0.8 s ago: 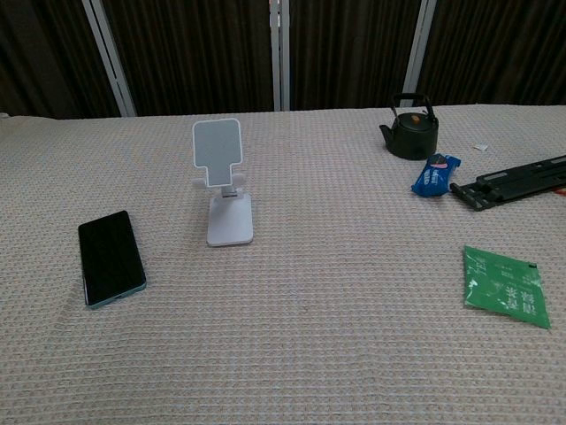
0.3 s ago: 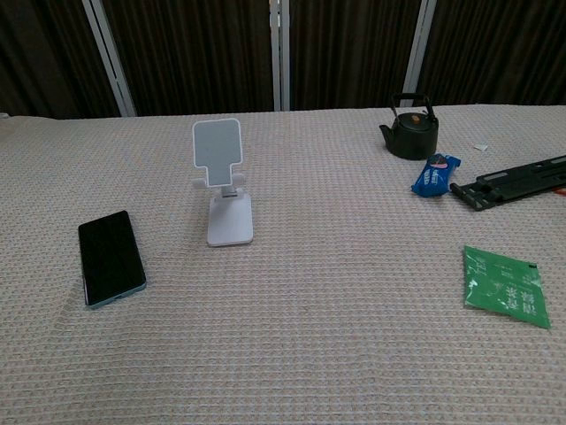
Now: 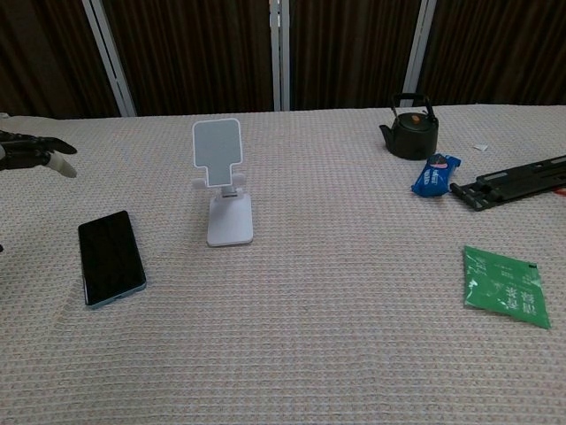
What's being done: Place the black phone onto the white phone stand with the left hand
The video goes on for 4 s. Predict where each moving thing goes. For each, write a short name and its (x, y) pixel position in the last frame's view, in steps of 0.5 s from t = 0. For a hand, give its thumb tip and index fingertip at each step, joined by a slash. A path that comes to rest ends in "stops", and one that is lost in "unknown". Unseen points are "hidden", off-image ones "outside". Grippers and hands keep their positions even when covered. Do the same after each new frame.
black phone: (111, 259) (111, 259) (110, 250) (102, 195) (149, 135) (199, 117) (214, 125) (218, 137) (218, 140)
left robot hand: (1, 249)/(74, 174) (58, 270)/(131, 222) (80, 270)/(145, 236) (72, 212)/(136, 179) (118, 144)/(190, 124) (168, 120)/(241, 109) (184, 127)/(256, 117) (189, 140)/(261, 129) (182, 129)/(275, 113)

